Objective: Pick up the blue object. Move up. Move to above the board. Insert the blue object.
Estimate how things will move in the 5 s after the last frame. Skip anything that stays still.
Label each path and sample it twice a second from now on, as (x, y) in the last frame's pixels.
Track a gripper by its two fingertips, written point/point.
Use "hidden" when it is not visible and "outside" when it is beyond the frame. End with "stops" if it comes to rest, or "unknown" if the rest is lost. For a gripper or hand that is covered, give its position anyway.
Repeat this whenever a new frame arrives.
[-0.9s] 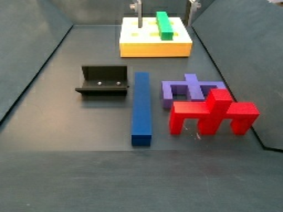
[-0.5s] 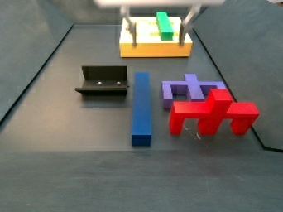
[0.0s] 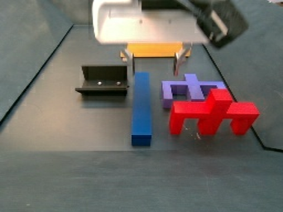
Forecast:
long blue bar: (141, 107) (141, 107) (141, 107) (141, 107) (141, 107) (142, 108) (142, 110) (144, 111) (145, 110) (147, 63) (153, 7)
gripper: (133, 72)/(172, 72) (133, 93)/(170, 95) (122, 100)/(158, 102) (125, 103)/(160, 105) (124, 101)/(159, 102) (135, 102)/(150, 103) (134, 104)/(150, 105) (135, 106)/(151, 107) (136, 105)/(153, 106) (135, 70)/(155, 71) outside

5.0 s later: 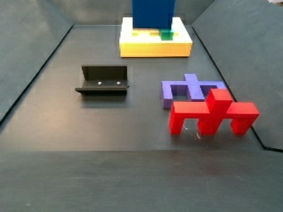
long blue bar: (153, 7) hidden hidden hidden hidden hidden (144, 9) (144, 23) stops
gripper: outside outside outside outside outside outside (138, 6)/(149, 6) (138, 21)/(148, 21) (139, 23)/(149, 22) stops

